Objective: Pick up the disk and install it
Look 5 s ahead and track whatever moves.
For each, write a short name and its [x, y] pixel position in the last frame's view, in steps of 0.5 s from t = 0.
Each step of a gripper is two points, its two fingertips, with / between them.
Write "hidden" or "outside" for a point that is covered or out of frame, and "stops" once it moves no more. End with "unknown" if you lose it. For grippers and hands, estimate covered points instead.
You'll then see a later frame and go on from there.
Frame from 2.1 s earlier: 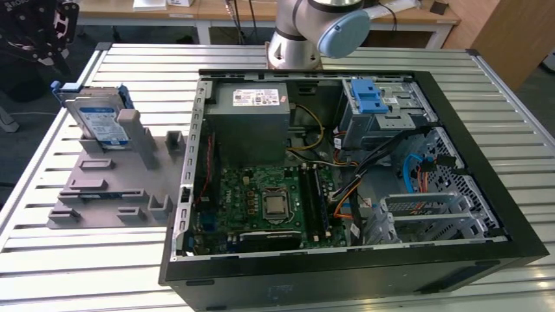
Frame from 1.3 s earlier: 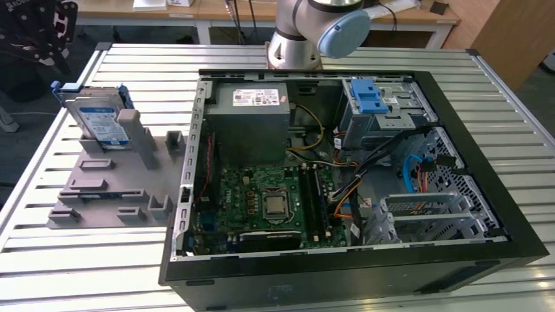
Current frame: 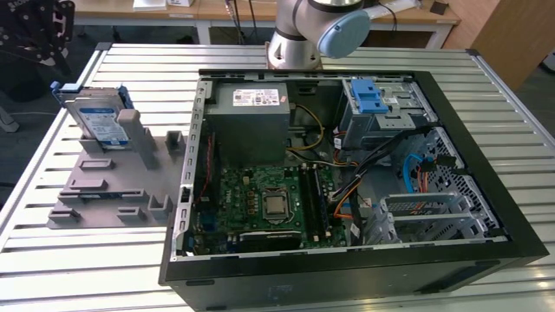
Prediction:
gripper: [67, 77]/[66, 77] [66, 77]/[66, 77] [66, 78]/[66, 78] [66, 78]/[65, 78] [62, 78]/[62, 78] [65, 75]/[59, 81] [68, 71]/[56, 84] [71, 70]/[56, 87] [71, 72]/[57, 88] stops

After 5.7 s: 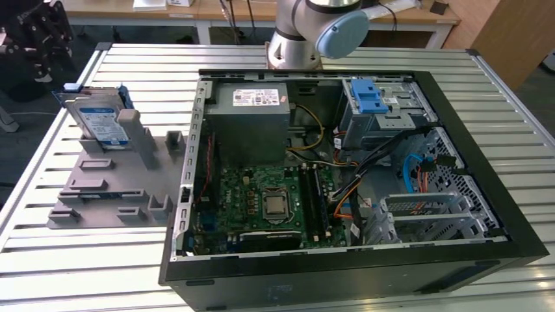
gripper: [73, 76]/[60, 93] [73, 78]/[61, 95] [74, 79]/[62, 96] [75, 81]/[62, 98] [76, 81]/[63, 98] [76, 82]/[64, 99] [77, 83]/[65, 100] [78, 84]/[65, 101] [79, 85]/[66, 102] [80, 87]/[67, 104] [81, 89]/[69, 106]

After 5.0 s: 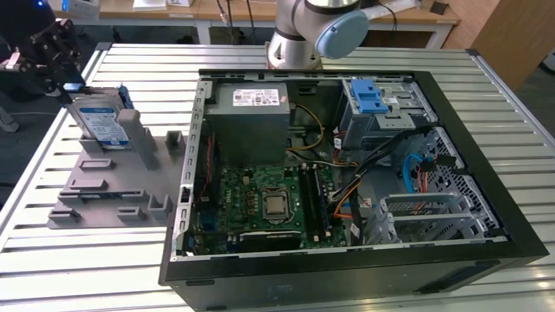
gripper: [81, 89]/[69, 106] [82, 91]/[70, 108] [82, 92]/[71, 109] [83, 92]/[72, 109] [84, 94]/[73, 110] [84, 95]/[73, 112] [85, 97]/[74, 113] [86, 98]/[75, 115] stops

